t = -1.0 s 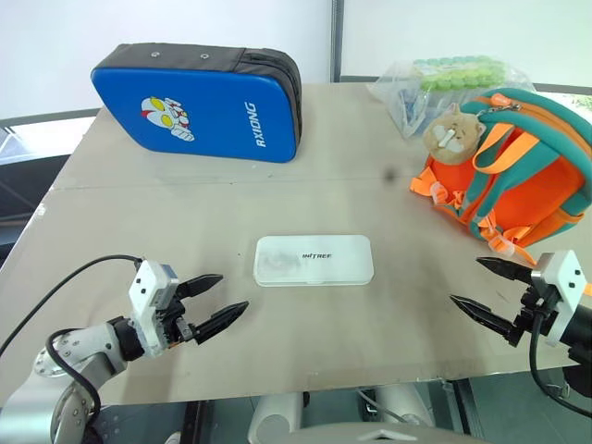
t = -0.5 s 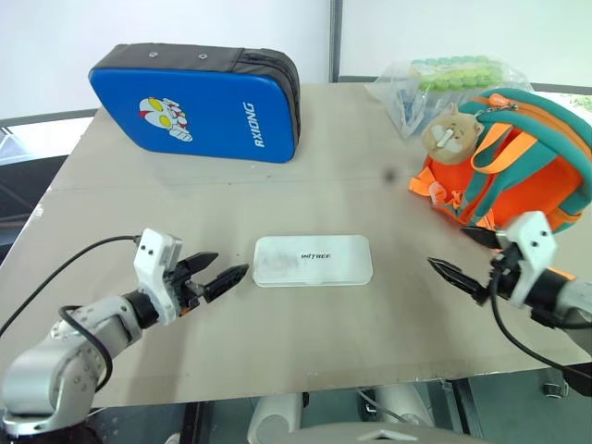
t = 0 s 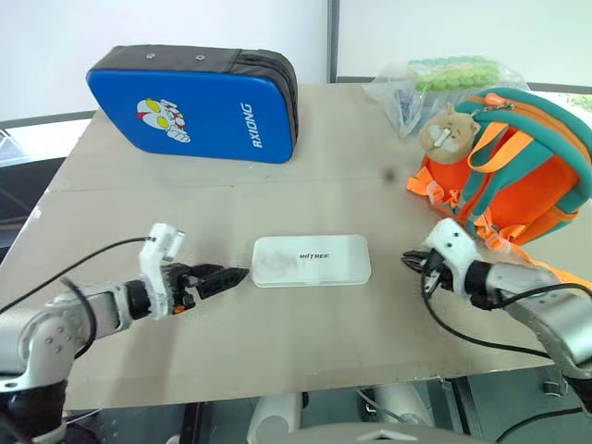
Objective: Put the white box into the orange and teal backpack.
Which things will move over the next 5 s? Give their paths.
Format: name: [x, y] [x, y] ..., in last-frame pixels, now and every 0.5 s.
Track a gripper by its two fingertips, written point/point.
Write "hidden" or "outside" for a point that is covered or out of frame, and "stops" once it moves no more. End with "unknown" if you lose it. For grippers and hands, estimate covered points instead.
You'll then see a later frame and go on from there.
white rectangular box: [313, 260] [306, 260] [301, 256] [298, 244] [306, 228] [279, 170] [225, 148] [188, 179] [294, 154] hidden hidden
orange and teal backpack: [512, 167] [512, 167] [512, 167] [512, 166] [514, 161] [483, 152] [367, 178] [371, 187] [391, 181] [384, 177] [378, 173]
beige plush keychain: [451, 137] [451, 137] [451, 137] [452, 135] [454, 123] [423, 93] [302, 179] [323, 209] [333, 193] [327, 183] [322, 172]
left gripper: [225, 269]/[250, 270] [269, 262]/[278, 251] [281, 263]/[289, 257] [280, 252]/[288, 245] [290, 239]/[298, 231] [269, 183]/[276, 175] [221, 167]/[227, 159] [176, 195]/[180, 191] [281, 155]/[288, 176] [304, 159]/[312, 172] [314, 164]/[325, 171]
right gripper: [403, 253]/[401, 259] [361, 252]/[359, 256] [375, 240]/[367, 251] [458, 204]/[427, 230] [465, 172]/[455, 177] [416, 129]/[400, 130] [364, 202]/[350, 216] [375, 209]/[364, 226] [380, 205]/[370, 221] [375, 199]/[365, 214] [370, 191]/[359, 203]

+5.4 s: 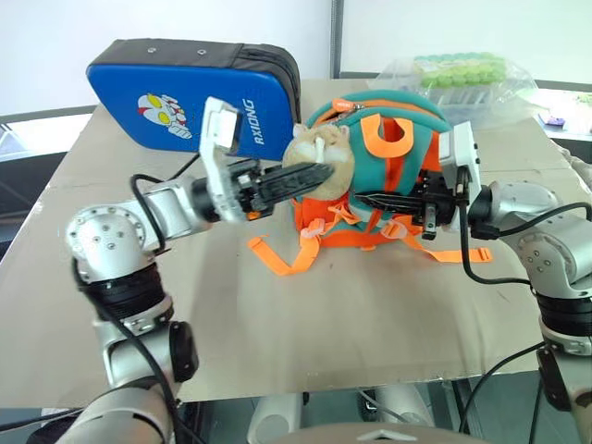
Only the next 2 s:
orange and teal backpack: [374, 169] [367, 165] [375, 155] [375, 158] [373, 163]
beige plush keychain: [318, 163] [262, 143] [260, 204] [277, 227] [288, 231]
left gripper: [323, 168]/[335, 169] [275, 147]/[284, 139] [268, 210]/[274, 203] [259, 228]/[276, 238] [245, 241]/[270, 266]
right gripper: [366, 185]/[354, 195] [393, 143]/[383, 149] [423, 117]/[415, 124] [443, 176]/[429, 202] [463, 232]/[444, 272]

